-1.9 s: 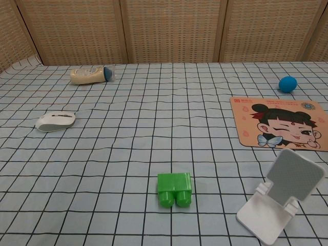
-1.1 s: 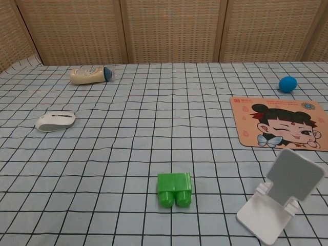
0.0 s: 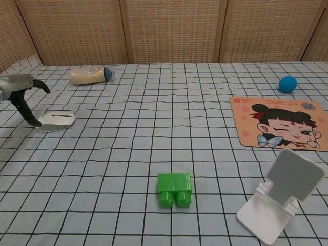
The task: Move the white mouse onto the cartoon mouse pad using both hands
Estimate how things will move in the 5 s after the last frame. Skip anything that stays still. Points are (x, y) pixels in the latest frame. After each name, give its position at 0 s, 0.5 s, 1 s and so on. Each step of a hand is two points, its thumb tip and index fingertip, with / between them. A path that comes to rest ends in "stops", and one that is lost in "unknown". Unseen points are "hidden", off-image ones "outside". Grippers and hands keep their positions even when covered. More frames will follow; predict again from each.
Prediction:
white computer mouse: (55, 121) (55, 121) (59, 118) (84, 106) (141, 93) (179, 106) (184, 119) (186, 124) stops
left robot hand: (41, 125)/(49, 93) (51, 133)/(58, 110) (55, 126)/(62, 107) (79, 113)/(86, 95) (135, 101)/(143, 81) (168, 110)/(175, 89) (142, 108)/(152, 74) outside outside outside outside
right robot hand: outside outside outside outside outside outside outside outside outside (230, 97)/(202, 44) (203, 116)/(178, 74)

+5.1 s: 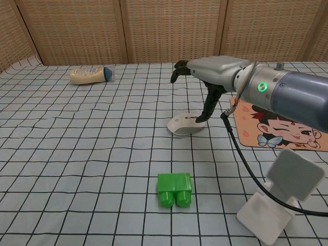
white computer mouse: (186, 124) (186, 124) (186, 124) (186, 124) (191, 122) (219, 98) (259, 102) (269, 109) (280, 113) stops
right robot hand: (196, 121)/(172, 82) (198, 133)/(173, 100) (196, 135)/(175, 108) (196, 133)/(179, 112) (200, 131)/(186, 112) (230, 106)/(210, 90) (272, 107)/(248, 96) (282, 110)/(255, 106) (295, 110)/(258, 108) (297, 112)/(260, 108) (300, 109)/(258, 103)

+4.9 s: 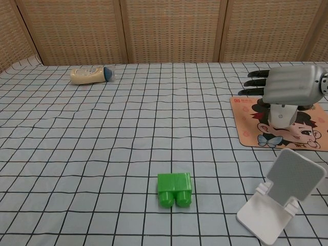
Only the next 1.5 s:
white computer mouse: (283, 113) (279, 115) (276, 117) (276, 117)
right robot hand: (298, 109)/(258, 103) (304, 111)/(258, 101) (302, 103)/(253, 87) (319, 99)/(289, 43)

